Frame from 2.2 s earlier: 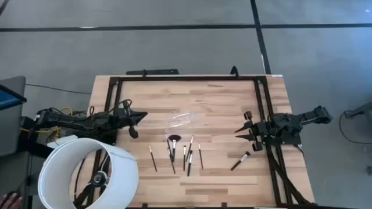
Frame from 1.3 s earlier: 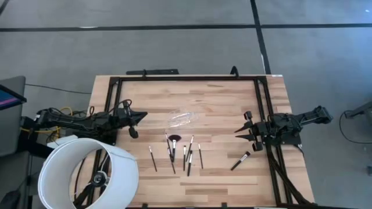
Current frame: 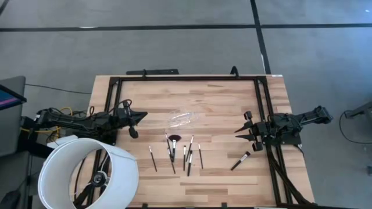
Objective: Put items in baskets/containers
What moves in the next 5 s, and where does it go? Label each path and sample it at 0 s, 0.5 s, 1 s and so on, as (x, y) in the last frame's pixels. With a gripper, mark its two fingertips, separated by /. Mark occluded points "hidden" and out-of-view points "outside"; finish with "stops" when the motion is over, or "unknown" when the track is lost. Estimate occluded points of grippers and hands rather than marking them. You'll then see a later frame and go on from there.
robot's left gripper: (147, 113)/(147, 113) (147, 113)/(147, 113) (147, 113)/(147, 113) (147, 113)/(147, 113) (147, 112)/(147, 112) (147, 116)/(147, 116) (148, 114)/(148, 114) (154, 138)/(154, 140) (152, 150)/(147, 155) (154, 151)/(150, 156) (154, 151)/(152, 154)

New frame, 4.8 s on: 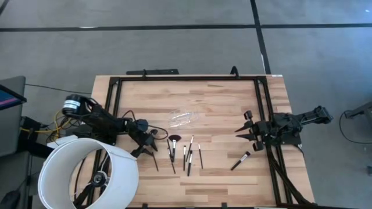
thin black makeup brush: (155, 159) (158, 154) (160, 152) (162, 149) (163, 146) (163, 143) (164, 142) (164, 142) (164, 142) (164, 142) (166, 140)
robot's left gripper: (155, 152)/(152, 156) (154, 151)/(153, 152) (156, 150)/(156, 150) (160, 146)/(160, 146) (160, 145)/(160, 145) (161, 143)/(161, 143) (162, 142)/(162, 142) (161, 142)/(161, 143) (161, 144)/(161, 144) (161, 144)/(160, 144) (163, 134)/(162, 138)
robot's right gripper: (236, 136)/(235, 132) (238, 125)/(238, 122) (223, 122)/(223, 118) (182, 131)/(183, 125) (164, 140)/(165, 135) (164, 146)/(165, 141) (164, 146)/(165, 141) (164, 145)/(164, 142) (162, 145)/(162, 142) (162, 143)/(162, 143) (167, 145)/(167, 144)

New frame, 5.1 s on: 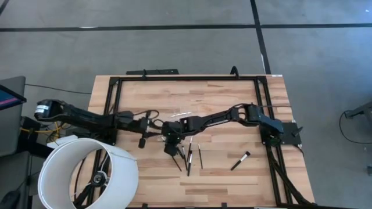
thin black makeup brush: (167, 139) (192, 111) (193, 104) (189, 107) (190, 111) stops
robot's left gripper: (163, 130)/(162, 133) (162, 125)/(162, 128) (162, 125)/(162, 128) (162, 125)/(162, 128) (162, 125)/(162, 129) (162, 126)/(162, 129) (162, 131)/(161, 135) (161, 145)/(159, 148) (162, 147)/(161, 151) (162, 148)/(161, 152) (166, 152)/(164, 155)
robot's right gripper: (168, 143)/(168, 142) (194, 104)/(194, 104) (190, 103)/(190, 103) (185, 105)/(185, 105) (185, 107)/(185, 105) (183, 109)/(184, 107) (186, 133)/(186, 130) (174, 148)/(175, 143) stops

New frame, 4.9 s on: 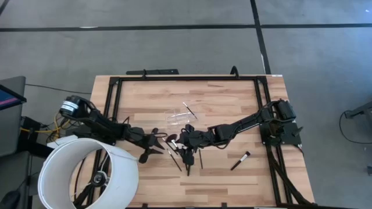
thin black makeup brush: (174, 160) (174, 160) (174, 157) (171, 153) (167, 149) (167, 147) (168, 144) (171, 128) (174, 113) (176, 108) (177, 110)
small flat makeup brush: (185, 158) (185, 158) (186, 156) (193, 149) stops
medium black and silver makeup brush: (189, 163) (189, 163) (193, 162) (209, 160) stops
thin black makeup brush: (201, 156) (201, 156) (202, 155) (212, 149) (224, 142) (232, 138) (237, 136) stops
robot's left gripper: (165, 150)/(163, 154) (171, 154)/(169, 157) (170, 153)/(169, 155) (168, 153)/(168, 154) (165, 147)/(165, 147) (164, 147)/(164, 147) (164, 147)/(164, 147) (165, 142)/(165, 144) (163, 124)/(164, 129) stops
robot's right gripper: (174, 150)/(175, 144) (175, 150)/(175, 143) (175, 150)/(175, 143) (175, 155)/(176, 148) (169, 150)/(170, 143) (164, 149)/(165, 143) (164, 147)/(165, 145) (167, 147)/(168, 147) (175, 116)/(175, 116) (172, 104)/(172, 104) (172, 105)/(173, 105)

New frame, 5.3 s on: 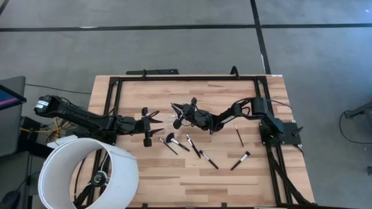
thin black makeup brush: (168, 146) (168, 146) (168, 146) (169, 144) (167, 144) (165, 144) (165, 143) (166, 143) (167, 141) (169, 140) (178, 111)
robot's left gripper: (163, 123)/(163, 128) (162, 140)/(160, 145) (164, 142)/(162, 147) (164, 143)/(164, 143) (163, 144)/(163, 145) (163, 144)/(163, 144) (163, 142)/(163, 143) (164, 142)/(164, 142) (164, 142)/(164, 142) (165, 140)/(164, 142) (163, 132)/(162, 136)
robot's right gripper: (172, 106)/(173, 104) (166, 113)/(167, 108) (172, 123)/(173, 118) (172, 130)/(173, 125) (166, 147)/(167, 140) (162, 146)/(163, 141) (164, 146)/(165, 142) (165, 146)/(165, 142) (166, 143)/(166, 142) (168, 140)/(168, 140) (181, 112)/(181, 112)

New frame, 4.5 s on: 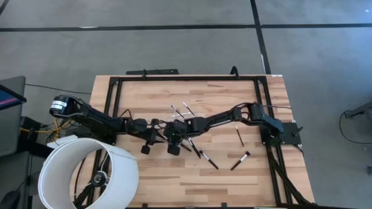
thin black makeup brush: (169, 140) (178, 111) (171, 105) (165, 111) (168, 116) stops
robot's left gripper: (165, 140)/(164, 142) (163, 132)/(162, 136) (161, 132)/(160, 136) (161, 132)/(160, 136) (161, 132)/(160, 136) (161, 132)/(160, 136) (161, 132)/(160, 136) (161, 132)/(161, 136) (162, 131)/(161, 135) (162, 129)/(162, 132) (162, 127)/(162, 131)
robot's right gripper: (168, 140)/(168, 140) (181, 112)/(181, 112) (168, 107)/(169, 106) (163, 111)/(163, 111) (160, 112)/(161, 110) (161, 114)/(163, 109) (217, 126)/(220, 123) (235, 128)/(240, 125) (234, 131)/(238, 129) (234, 129)/(236, 128) (231, 129)/(233, 127)

